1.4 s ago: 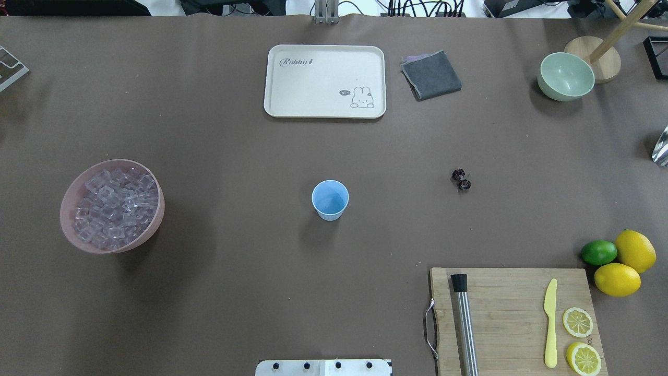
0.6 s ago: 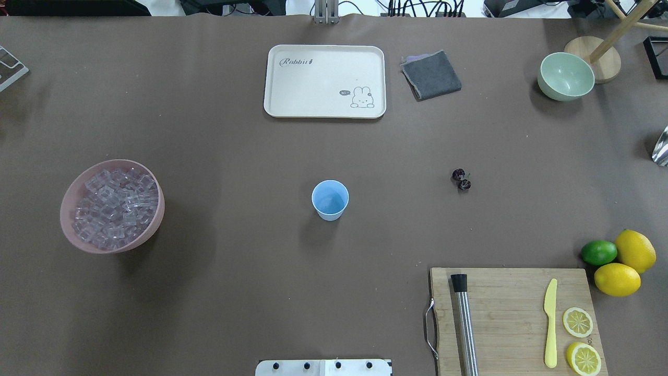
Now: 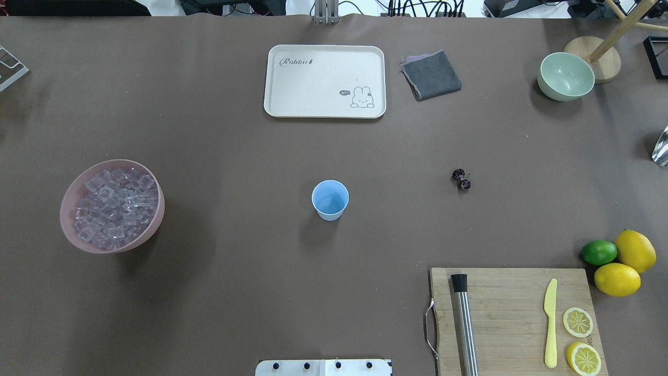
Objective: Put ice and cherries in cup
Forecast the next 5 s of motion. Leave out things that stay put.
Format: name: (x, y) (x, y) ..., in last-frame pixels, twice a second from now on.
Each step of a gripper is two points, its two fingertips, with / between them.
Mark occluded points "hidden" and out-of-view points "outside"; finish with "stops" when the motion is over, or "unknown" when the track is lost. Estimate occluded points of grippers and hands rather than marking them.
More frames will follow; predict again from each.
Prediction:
robot's left gripper: outside outside outside outside outside outside outside outside/(25, 183) (73, 169)/(97, 192) (115, 177)/(136, 200) (118, 180)/(137, 203)

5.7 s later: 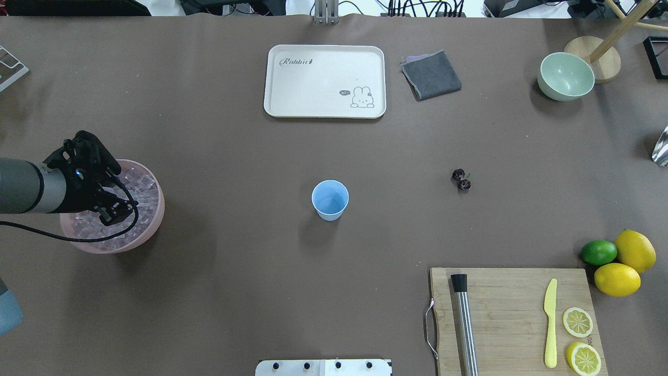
clear ice cube: hidden hidden hidden hidden hidden hidden hidden (307, 187) (329, 191) hidden hidden
robot's left gripper: (119, 185)/(136, 205) (122, 187)/(138, 206) (124, 192)/(138, 208) (129, 197)/(138, 209) (130, 198)/(136, 205) (146, 181)/(153, 188) (243, 174)/(253, 178) (315, 175)/(326, 177) (332, 183)/(342, 186) (327, 192)/(344, 197) (307, 187)/(346, 199)

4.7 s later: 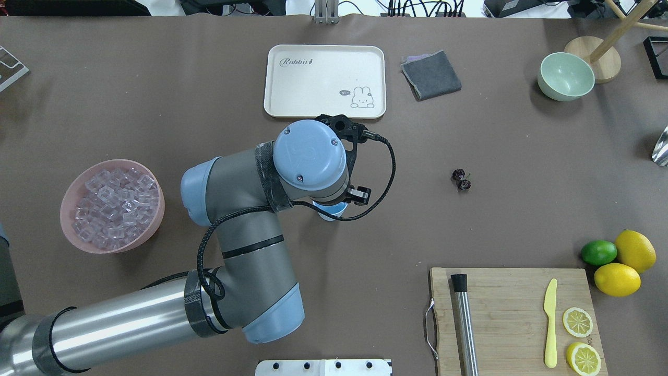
robot's left gripper: (322, 190)/(349, 198) (279, 188)/(318, 201) (201, 206)/(240, 220) (134, 219)/(172, 229) (99, 223)/(136, 231) (73, 222)/(107, 231) (77, 227)/(107, 237) (74, 227)/(99, 239) (67, 228)/(93, 240) (76, 225)/(100, 238) (73, 218)/(96, 233)

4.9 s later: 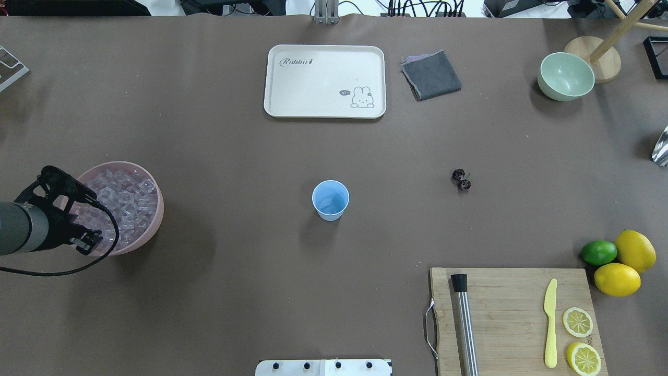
clear ice cube: (92, 225) (92, 225) (92, 225) (91, 225) hidden hidden hidden (310, 200) hidden (331, 203) (331, 203)
robot's left gripper: (75, 220)/(97, 234) (73, 217)/(95, 233) (77, 221)/(94, 233) (80, 224)/(89, 230) (79, 221)/(88, 227) (128, 206)/(138, 212) (218, 192)/(229, 196) (306, 188)/(317, 190) (327, 191)/(338, 193) (324, 189)/(345, 194) (275, 189)/(307, 196)

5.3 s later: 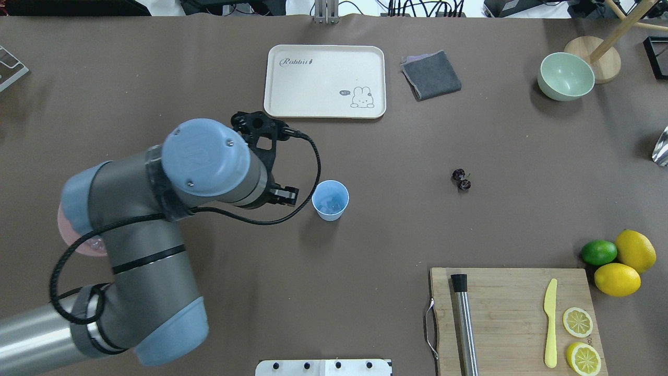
clear ice cube: hidden hidden (107, 195) (107, 195) (107, 195) (107, 195) hidden hidden hidden (153, 182) (234, 181)
robot's left gripper: (215, 198)/(248, 206) (122, 223)/(157, 224) (96, 231)/(126, 225) (77, 209)/(107, 203) (79, 198)/(108, 193) (85, 196)/(114, 191) (93, 199)/(121, 195) (100, 199)/(116, 196) (103, 196)/(113, 195) (131, 186)/(142, 184) (237, 179)/(248, 176)

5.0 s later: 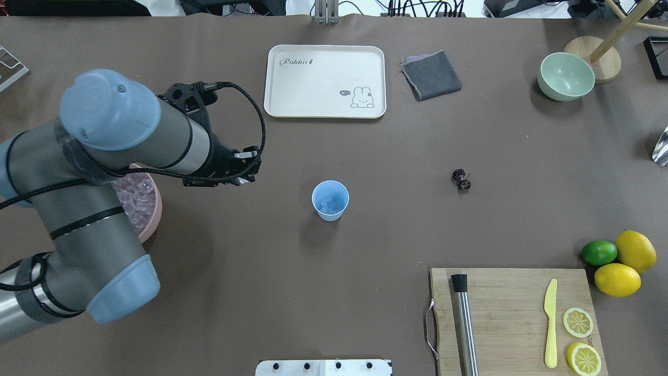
clear ice cube: (240, 181) (313, 179) (328, 208) stops
pair of dark cherries: (461, 180) (461, 180) (461, 180) (461, 180) (461, 180) (461, 180) (460, 181) (457, 179) (441, 167) (382, 162) (349, 183)
robot's left gripper: (241, 180)/(252, 176) (306, 181)/(317, 177) (326, 185)/(341, 180) (307, 190)/(347, 176) (297, 193)/(339, 177) (295, 194)/(337, 179) (295, 195)/(337, 180) (294, 195)/(336, 180) (288, 195)/(330, 179) (223, 186)/(267, 176) (177, 173)/(221, 168)
robot's right gripper: outside (662, 149)/outside (584, 141)/(616, 131) (483, 167)/(518, 155) (467, 180)/(496, 169) (456, 180)/(482, 175) (453, 181)/(474, 179) (463, 179)/(463, 179) (450, 167)/(450, 167) (387, 157)/(387, 157) (345, 181)/(346, 182)

